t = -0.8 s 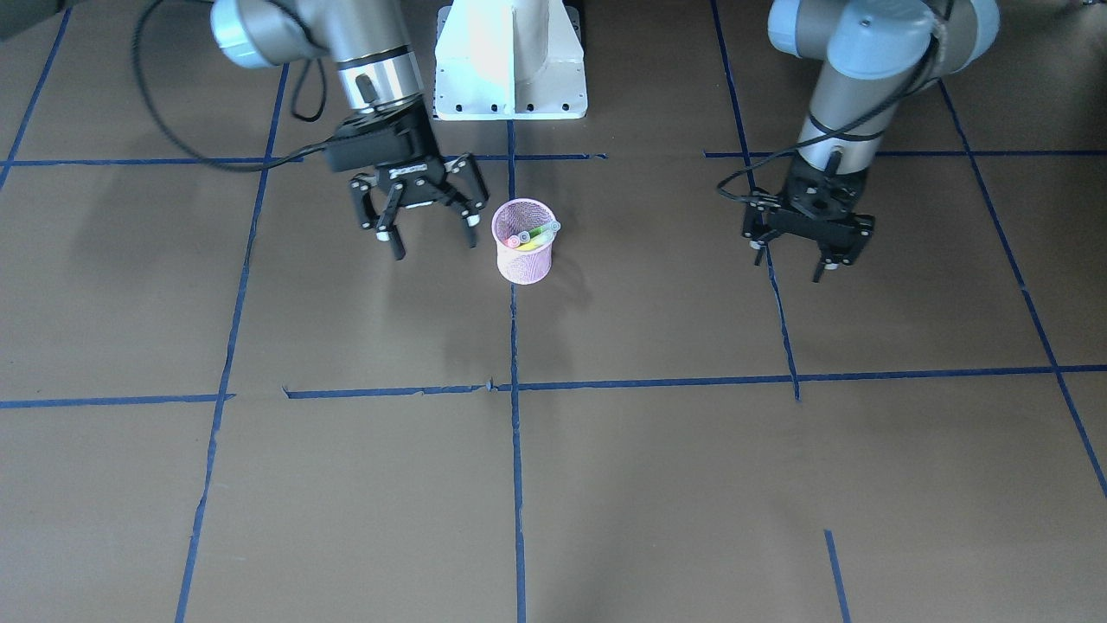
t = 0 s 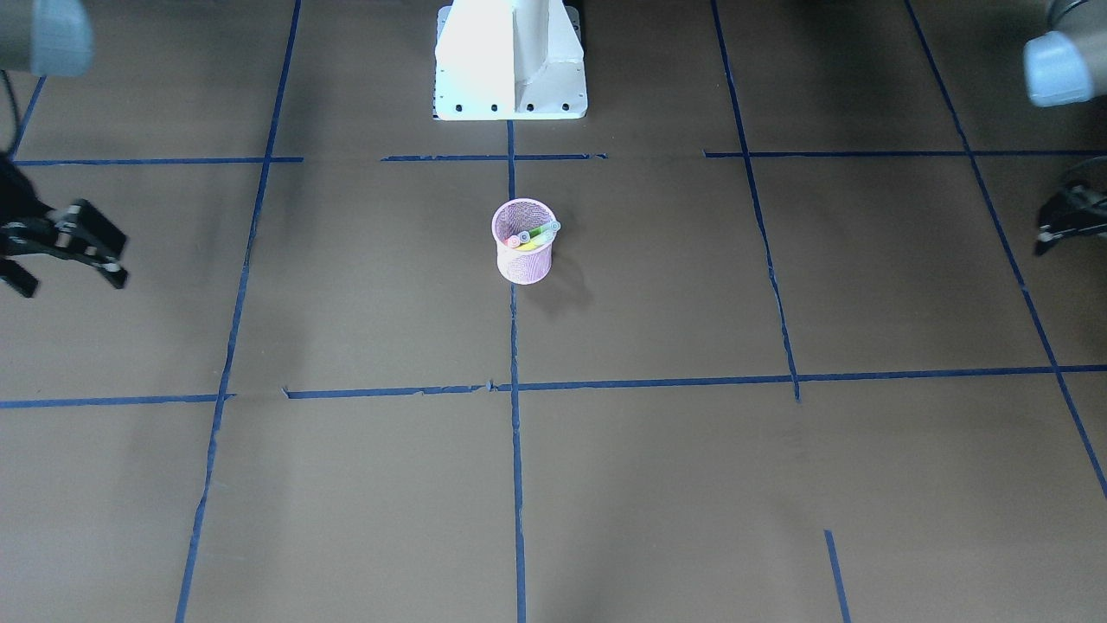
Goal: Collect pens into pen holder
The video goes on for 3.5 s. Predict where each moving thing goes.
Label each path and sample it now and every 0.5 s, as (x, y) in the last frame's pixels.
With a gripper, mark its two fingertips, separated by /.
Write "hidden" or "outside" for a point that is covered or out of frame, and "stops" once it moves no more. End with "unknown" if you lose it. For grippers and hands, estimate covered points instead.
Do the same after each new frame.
robot's left gripper: (1093, 280)/(1029, 256) outside outside outside outside outside outside outside
robot's right gripper: (127, 286)/(45, 295) outside outside outside outside stops

